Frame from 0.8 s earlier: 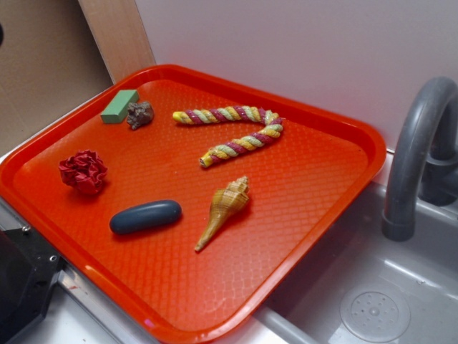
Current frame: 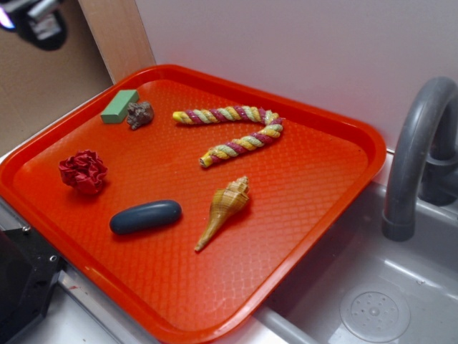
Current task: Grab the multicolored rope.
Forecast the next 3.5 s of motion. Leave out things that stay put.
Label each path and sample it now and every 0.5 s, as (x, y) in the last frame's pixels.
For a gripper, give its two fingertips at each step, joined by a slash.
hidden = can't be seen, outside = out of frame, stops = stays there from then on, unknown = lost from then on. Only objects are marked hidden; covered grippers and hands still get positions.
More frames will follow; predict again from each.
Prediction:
multicolored twisted rope: (235, 131) (235, 131) (235, 131) (235, 132) (235, 132) (208, 102) (181, 73) (154, 43)
robot's right gripper: (19, 27)/(49, 39) (121, 25)/(149, 46) (178, 74)/(202, 101) (210, 118)/(240, 142) (238, 141)/(261, 154) (219, 149)/(234, 158) (152, 81)/(171, 89) outside

